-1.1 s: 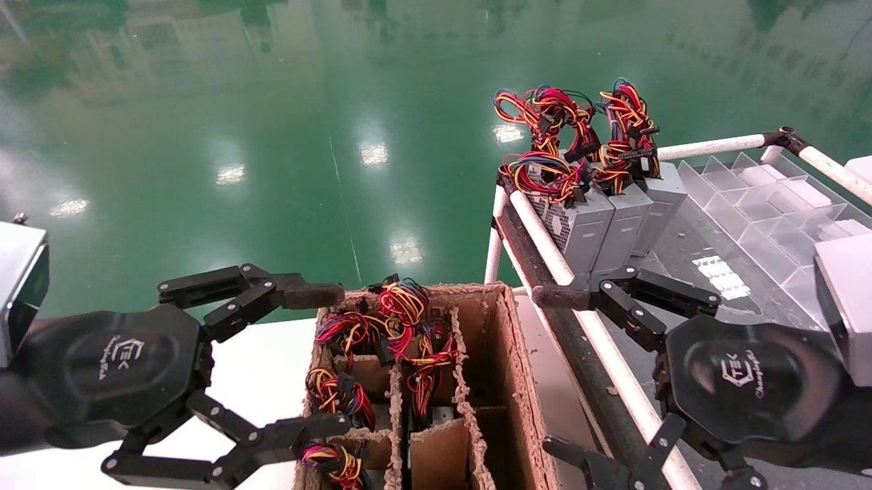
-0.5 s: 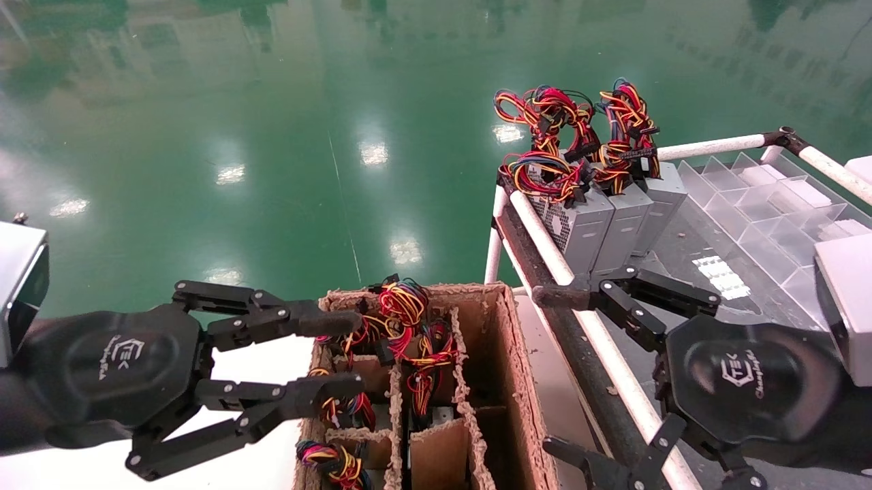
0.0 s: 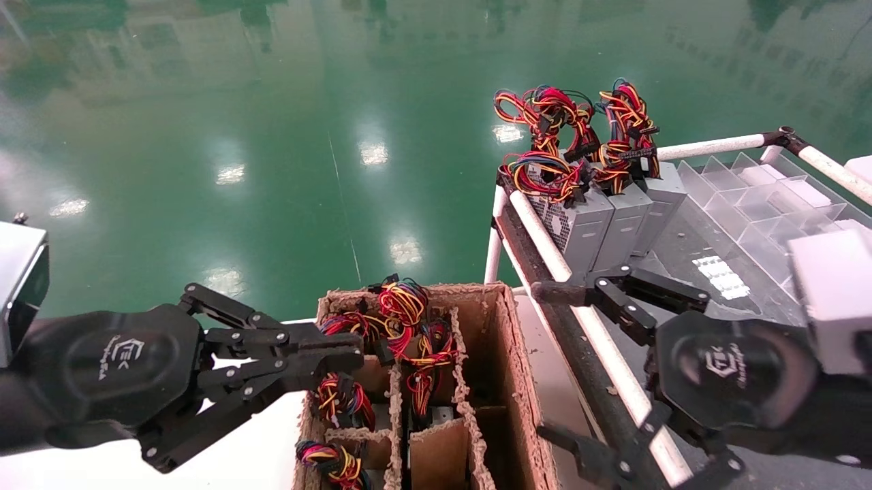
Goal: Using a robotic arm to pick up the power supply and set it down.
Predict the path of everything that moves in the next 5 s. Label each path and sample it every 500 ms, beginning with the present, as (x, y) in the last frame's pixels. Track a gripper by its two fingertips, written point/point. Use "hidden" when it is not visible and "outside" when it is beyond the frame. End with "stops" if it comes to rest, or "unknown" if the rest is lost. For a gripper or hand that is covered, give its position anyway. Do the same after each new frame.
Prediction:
grey power supply with coloured cables: (337, 475) (337, 475) (337, 475) (337, 475) (337, 475) (337, 475) (337, 475) (356, 455) (403, 393) (494, 293) (576, 290)
robot's left gripper: (300, 377)/(299, 357) (300, 370)/(300, 363) (299, 378)/(299, 356) (293, 404)/(293, 335) (279, 432)/(281, 316) (272, 442)/(275, 311) stops
robot's right gripper: (493, 376)/(510, 279) (415, 398)/(436, 320) (318, 472)/(341, 389) outside/(287, 421) outside/(290, 432) (276, 476)/(290, 440) (284, 451)/(288, 440) (305, 392)/(308, 387) (382, 251)/(384, 248) (528, 120)/(530, 119) (690, 83)/(692, 83)

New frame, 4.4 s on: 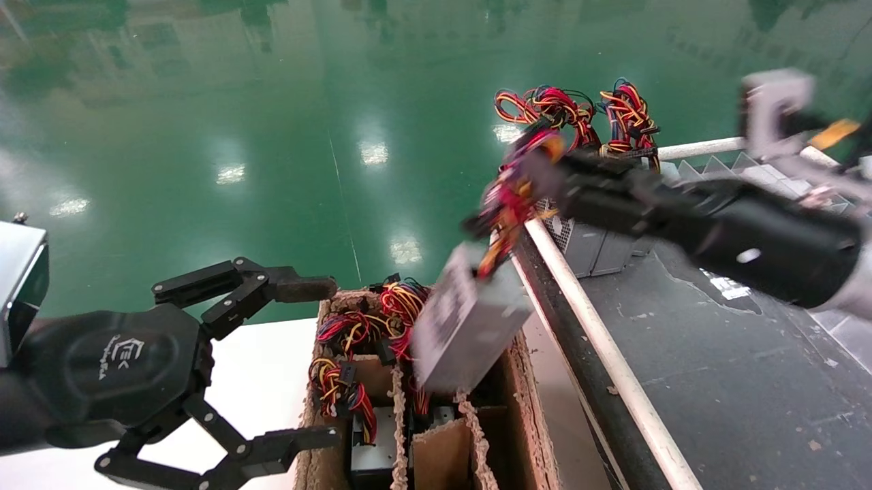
grey power supply with coloured cables: (478, 294) (559, 291) (641, 287) (652, 276) (621, 258) (603, 248) (601, 247) (607, 249) (594, 249) stops
robot's right gripper: (494, 140)/(496, 138) (665, 82)/(667, 81) (711, 129)/(713, 128) (654, 156)/(657, 154) (609, 135)/(611, 134) (573, 129)/(575, 128) (573, 135)/(576, 133) (582, 137)/(593, 129) (587, 128)/(616, 109) (603, 93)/(640, 68) (588, 120)/(625, 84)

